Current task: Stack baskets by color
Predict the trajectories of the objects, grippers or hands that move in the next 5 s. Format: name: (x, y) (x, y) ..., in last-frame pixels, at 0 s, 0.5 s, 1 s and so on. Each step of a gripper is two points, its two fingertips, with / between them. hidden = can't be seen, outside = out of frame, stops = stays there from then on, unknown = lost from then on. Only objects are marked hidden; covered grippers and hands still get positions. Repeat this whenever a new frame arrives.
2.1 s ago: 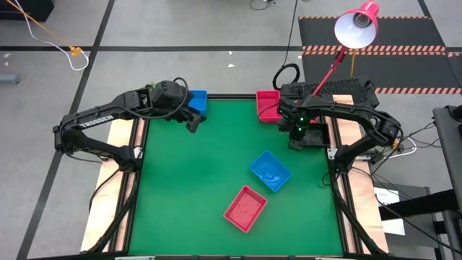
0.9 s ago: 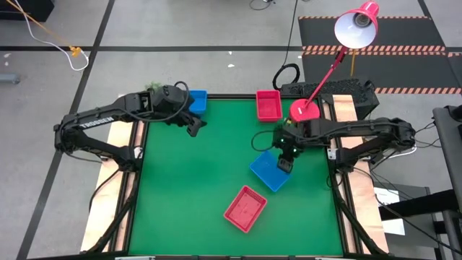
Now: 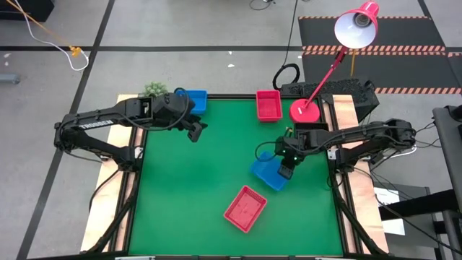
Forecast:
blue plastic basket: (270, 171) (258, 162) (246, 153) (239, 149) (236, 146) (235, 145) (238, 131) (242, 114) (245, 110) (245, 111) (237, 112)
robot's left gripper: (201, 118)/(208, 125) (202, 120)/(208, 126) (216, 118)/(218, 129) (227, 125)/(226, 140) (229, 126)/(229, 136) (228, 132)/(227, 133) (223, 119)/(223, 120) (229, 104)/(229, 104) (230, 99)/(231, 102) (238, 90)/(243, 100) (239, 98)/(241, 101)
robot's right gripper: (281, 168)/(282, 167) (275, 162)/(275, 162) (257, 144)/(257, 144) (246, 139)/(246, 138) (244, 137)/(244, 137) (242, 134)/(242, 133) (248, 121)/(251, 115) (259, 108)/(265, 104) (262, 104)/(262, 104) (261, 104)/(261, 104) (259, 106)/(259, 106)

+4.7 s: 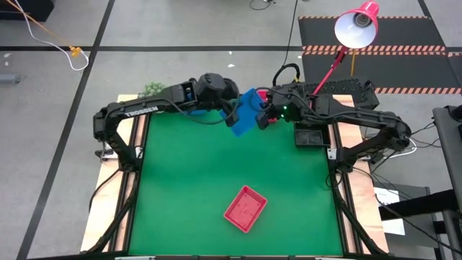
blue plastic basket: (244, 112) (233, 112) (222, 111) (204, 106) (189, 91) (185, 84) (186, 88) (188, 93) (189, 96) stops
robot's left gripper: (240, 95)/(243, 102) (238, 100)/(238, 101) (230, 101)/(230, 101) (209, 92)/(209, 92) (192, 75)/(192, 75) (188, 72)/(188, 72) (193, 80)/(193, 80) (195, 86)/(195, 86) stops
robot's right gripper: (260, 105)/(260, 105) (257, 108)/(257, 108) (253, 110)/(257, 106) (260, 113)/(264, 108) (260, 119)/(263, 115) (257, 124)/(260, 120) stops

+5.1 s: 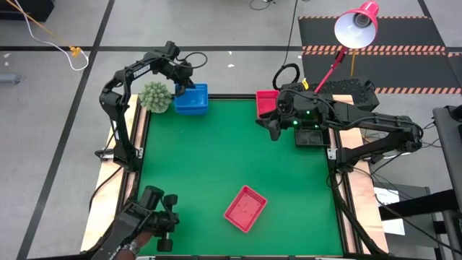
red plastic basket: (245, 209) (245, 209) (245, 209) (245, 209) (245, 209) (245, 209) (245, 209) (245, 209) (244, 209) (238, 207) (243, 183)
robot's left gripper: (195, 87)/(195, 87) (195, 88)/(194, 91) (197, 80)/(197, 88) (202, 86)/(203, 91) (213, 127)/(214, 132) (219, 163)/(221, 174) (229, 185)/(233, 201) (231, 191)/(236, 205) (237, 194)/(241, 203) (240, 192)/(240, 193) (243, 174)/(244, 174)
robot's right gripper: (256, 121)/(259, 117) (256, 121)/(259, 117) (256, 121)/(259, 117) (257, 124)/(260, 119) (260, 150)/(262, 145) (264, 169)/(265, 163) (266, 174)/(267, 168) (267, 172)/(269, 166) (268, 172)/(270, 166) (268, 172)/(270, 166) (271, 167)/(273, 161)

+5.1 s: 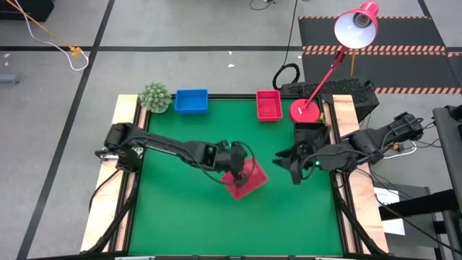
red plastic basket: (244, 178) (249, 146) (254, 119) (257, 112) (260, 109) (262, 107) (266, 95) (273, 84) (271, 85) (270, 89) (270, 91)
robot's left gripper: (245, 165)/(245, 166) (240, 127)/(240, 127) (243, 106)/(243, 106) (243, 99)/(244, 99) (245, 98)/(245, 98) (246, 98)/(247, 99) (239, 96)/(247, 104) (205, 96)/(212, 104) stops
robot's right gripper: (272, 160)/(275, 155) (274, 144)/(278, 140) (277, 132)/(281, 129) (275, 119)/(282, 115) (271, 111)/(277, 109) (273, 108)/(274, 108) (275, 98)/(275, 98) (284, 86)/(284, 86) (282, 86)/(282, 86) (279, 89)/(279, 89) (283, 90)/(283, 90)

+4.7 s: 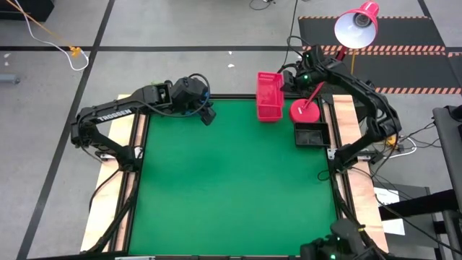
red plastic basket: (270, 90) (270, 93) (270, 96) (270, 99) (269, 100) (268, 102) stops
robot's left gripper: (208, 98)/(213, 103) (209, 97)/(214, 103) (209, 97)/(214, 103) (209, 97)/(214, 103) (209, 96)/(214, 101) (209, 96)/(214, 101) (209, 96)/(214, 101) (209, 96)/(214, 101) (209, 96)/(214, 102) (207, 104)/(211, 110) (215, 122)/(215, 123)
robot's right gripper: (280, 89)/(280, 89) (283, 91)/(284, 91) (281, 94)/(281, 94) (280, 97)/(280, 97) (280, 97)/(280, 98) (277, 97)/(278, 97) (278, 97)/(278, 97) (276, 97)/(280, 98) (275, 94)/(279, 94) (271, 98)/(271, 98) (276, 107)/(276, 107)

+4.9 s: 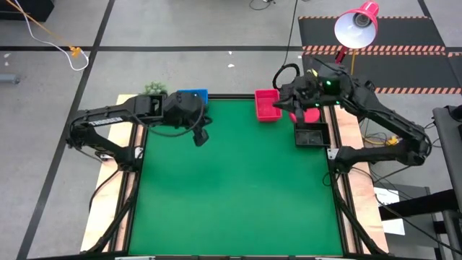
robot's left gripper: (213, 120)/(213, 120) (220, 140)/(220, 140) (218, 155)/(218, 155) (200, 148)/(200, 149) (189, 146)/(189, 147) (186, 151)/(186, 151) (186, 153)/(186, 153) (186, 153)/(186, 153) (186, 153)/(186, 153) (186, 154)/(186, 154) (181, 150)/(181, 150)
robot's right gripper: (273, 103)/(273, 103) (292, 123)/(292, 123) (296, 144)/(296, 144) (289, 154)/(289, 154) (284, 159)/(284, 159) (285, 160)/(285, 160) (289, 158)/(289, 158) (291, 154)/(291, 154) stops

